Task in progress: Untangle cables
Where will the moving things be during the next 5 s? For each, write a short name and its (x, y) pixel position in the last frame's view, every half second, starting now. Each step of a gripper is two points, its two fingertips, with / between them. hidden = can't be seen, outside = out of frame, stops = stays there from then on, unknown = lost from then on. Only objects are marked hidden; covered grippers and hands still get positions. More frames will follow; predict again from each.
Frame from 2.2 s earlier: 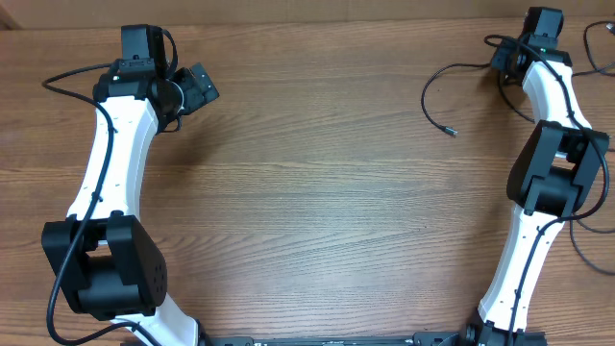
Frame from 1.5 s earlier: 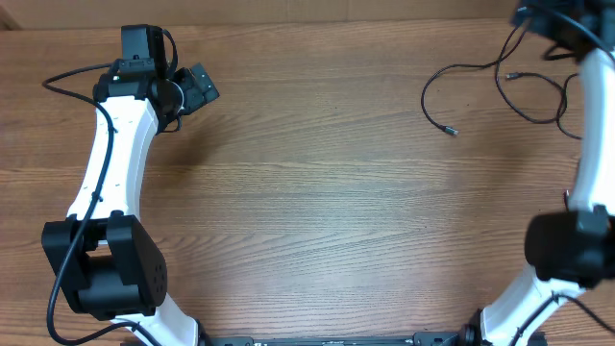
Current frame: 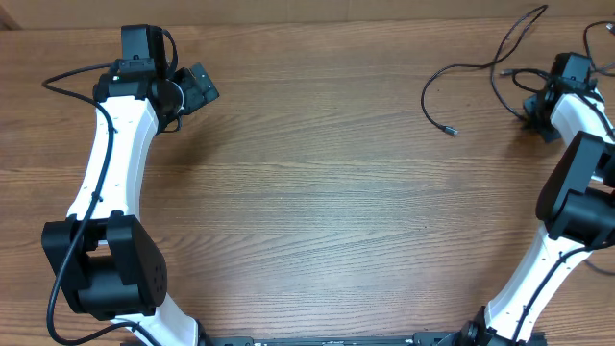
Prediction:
robot's right gripper: (543, 120)/(543, 120) (510, 115)/(538, 147) (579, 85)/(589, 96) outside outside outside outside (608, 84)/(608, 84) (613, 73)/(613, 73) (613, 38)/(613, 39) (600, 63)/(600, 63)

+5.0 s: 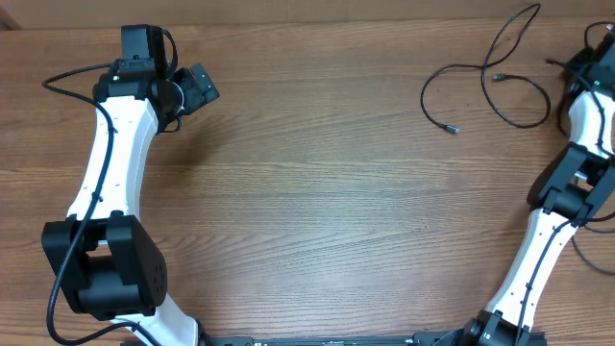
wavy black cable: (587, 79) (587, 85) (587, 87) (587, 92) (586, 96) (585, 108) stops
robot's right gripper: (600, 63)/(600, 63) (597, 84)/(597, 84) outside outside outside (607, 75)/outside outside outside (534, 148)/(572, 179) (478, 188)/(500, 219) (477, 192)/(499, 226)

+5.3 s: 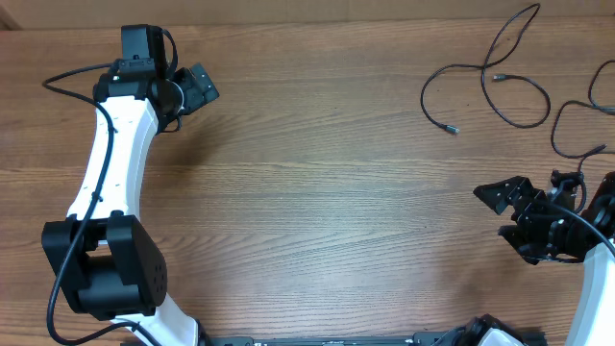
robot's right gripper: (477, 193)/(500, 227) (455, 170)/(489, 188) (420, 178)/(461, 177) (410, 201)/(452, 190) (417, 207)/(461, 194) (420, 208)/(466, 194) (425, 200)/(473, 186) (426, 211)/(475, 193) (421, 204)/(468, 186) (421, 203)/(468, 189) (424, 203)/(473, 189)

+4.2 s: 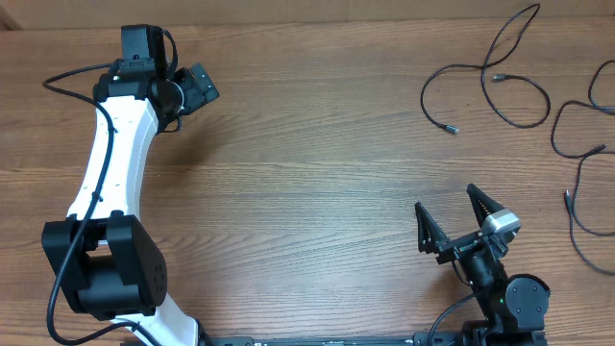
robot's left gripper: (172, 115)/(210, 90) (172, 115)/(210, 90) (172, 115)/(210, 90) (172, 115)/(210, 90) (172, 115)/(210, 90) (172, 115)/(210, 90) (172, 115)/(210, 90) (172, 115)/(210, 90) (172, 114)/(210, 89) (154, 94)/(198, 72) (100, 95)/(161, 74)
robot's right gripper: (420, 204)/(467, 186) (424, 203)/(471, 190) (426, 202)/(475, 189) (429, 201)/(479, 189) (437, 198)/(488, 190) stops

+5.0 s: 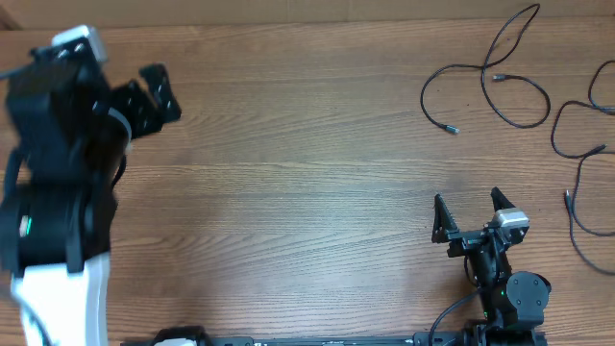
robot's left gripper: (100, 95)/(161, 74) (80, 162)/(147, 140) (93, 203)/(159, 181) (57, 309)/(135, 292) outside outside outside outside (99, 243)/(160, 228) (157, 199)/(211, 200) (166, 203)/(216, 203)

